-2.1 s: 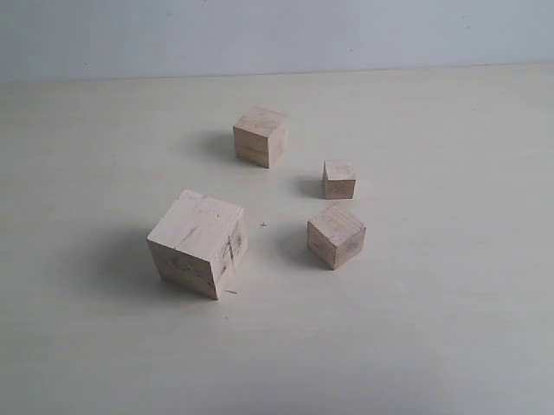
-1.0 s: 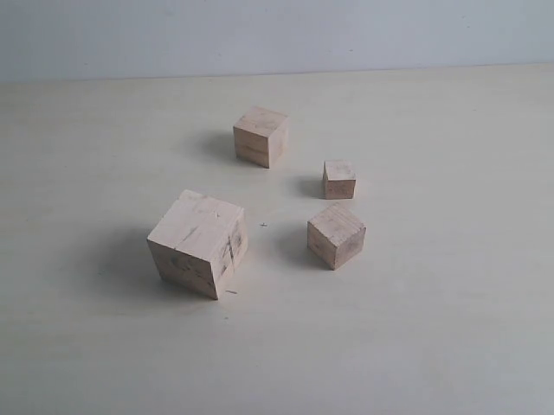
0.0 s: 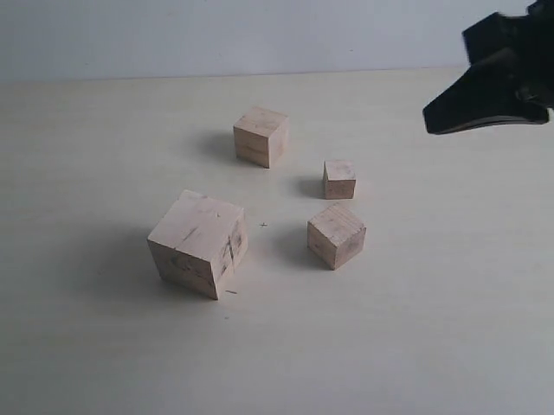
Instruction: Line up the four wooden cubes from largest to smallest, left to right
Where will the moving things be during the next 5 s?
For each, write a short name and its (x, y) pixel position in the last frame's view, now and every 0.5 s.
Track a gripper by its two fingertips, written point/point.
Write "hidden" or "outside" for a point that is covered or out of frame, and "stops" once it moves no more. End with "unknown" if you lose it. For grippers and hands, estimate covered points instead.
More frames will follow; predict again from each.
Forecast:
largest wooden cube: (198, 244) (198, 244) (198, 244) (198, 244) (198, 244) (198, 244) (201, 242) (181, 213) (176, 210) (171, 206) (170, 204)
robot's right gripper: (430, 117)/(430, 117) (392, 112)/(393, 112) (286, 114)/(295, 111) (195, 261)/(243, 194) (165, 232)/(212, 166) (174, 275)/(217, 207) (188, 270)/(223, 216) (165, 198)/(184, 142) (171, 219)/(174, 166) (178, 236)/(184, 186) (174, 228)/(185, 178)

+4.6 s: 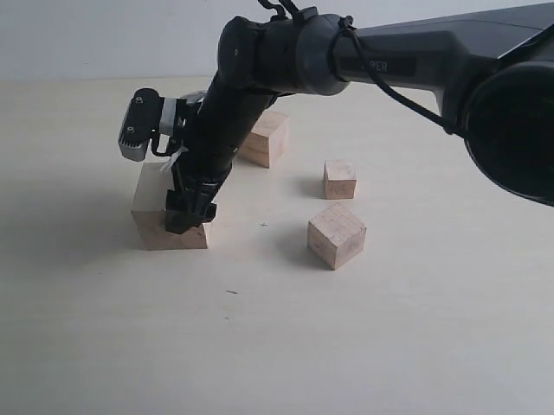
second-largest wooden cube: (261, 137) (261, 137) (261, 137) (261, 137) (261, 137) (261, 137) (261, 137) (261, 137) (261, 136) (273, 130) (259, 154)
robot's right gripper: (173, 230)/(184, 180) (173, 228)/(184, 178) (174, 230)/(182, 177) (176, 227)/(186, 169) (158, 191)/(178, 127) (199, 97)/(236, 32) (265, 102)/(306, 59) (243, 128)/(282, 92) (245, 154)/(281, 121) (265, 145)/(286, 120) (268, 175)/(279, 149)

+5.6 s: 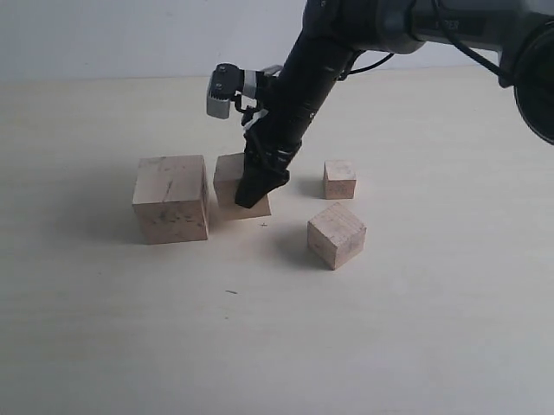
second-largest wooden cube: (241, 186) (231, 191) (243, 176) (249, 190) (233, 201) (227, 200) (226, 203) (226, 204) stops
robot's right gripper: (242, 203)/(246, 173) (239, 211)/(244, 181) (225, 174)/(235, 142) (251, 215)/(258, 178) (232, 225)/(236, 187) (225, 224)/(227, 187) (227, 237)/(234, 197) (222, 221)/(235, 176) (239, 200)/(258, 160) (266, 216)/(278, 189) (253, 218)/(269, 194)

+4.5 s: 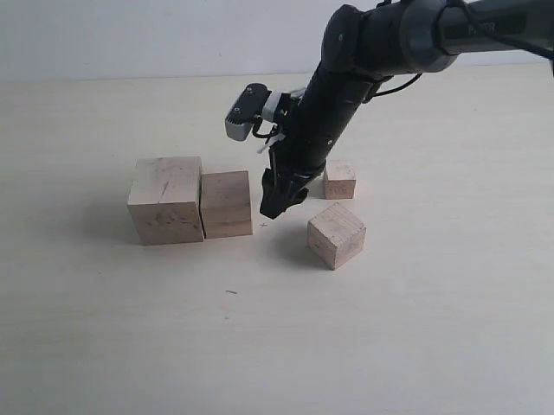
second-smallest wooden cube: (336, 235) (336, 235) (336, 235) (336, 235) (336, 235) (336, 235) (336, 235) (336, 235) (347, 204) (317, 185) (287, 186)
robot's right gripper: (266, 214)/(278, 187) (254, 218)/(269, 194) (265, 211)/(279, 186) (265, 154)/(287, 130) (287, 165)/(323, 150) (325, 196)/(363, 178) (318, 247)/(363, 221) (325, 259)/(356, 238) (351, 233)/(375, 203) (319, 186)/(330, 154) (301, 209)/(298, 178)

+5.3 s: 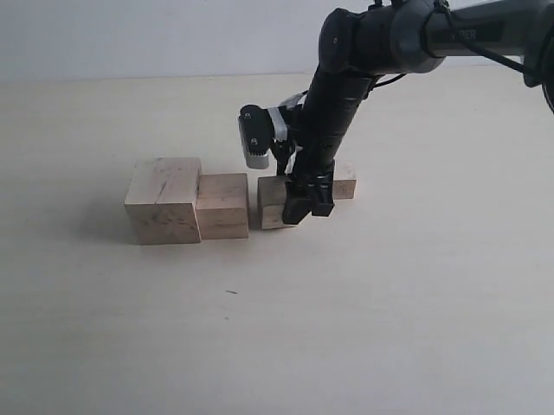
second-smallest wooden cube: (278, 201) (273, 203) (267, 205) (262, 207) stops
smallest wooden cube: (339, 179) (339, 179) (339, 179) (339, 179) (339, 179) (339, 179) (339, 179) (339, 179) (332, 182) (323, 188) (326, 188)
robot's right gripper: (290, 223)/(283, 193) (278, 229)/(272, 199) (269, 235)/(271, 201) (263, 217)/(269, 178) (284, 202)/(293, 164) (309, 170)/(325, 142) (323, 158)/(372, 152) (312, 183)/(358, 180) (322, 187)/(353, 182) (321, 198)/(332, 177) (322, 194)/(325, 171)

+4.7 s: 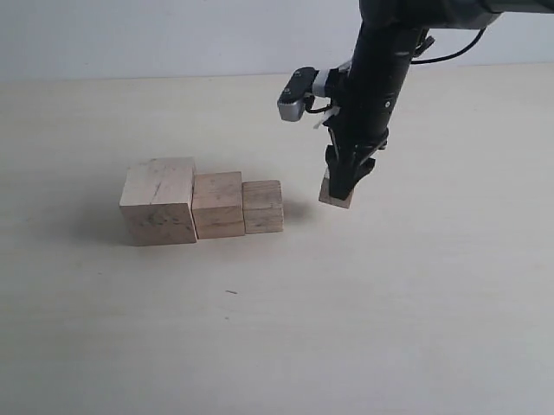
smallest wooden cube: (338, 188) (319, 188) (308, 191) (300, 205) (294, 209) stops
robot's right gripper: (336, 197)/(343, 176) (320, 200)/(316, 177) (312, 207)/(305, 181) (305, 222)/(299, 197) (294, 224)/(290, 199) (293, 228)/(291, 194) (297, 217)/(306, 179) (319, 195)/(320, 194) (327, 211)/(327, 210) (316, 213)/(317, 213) (312, 214)/(312, 213)

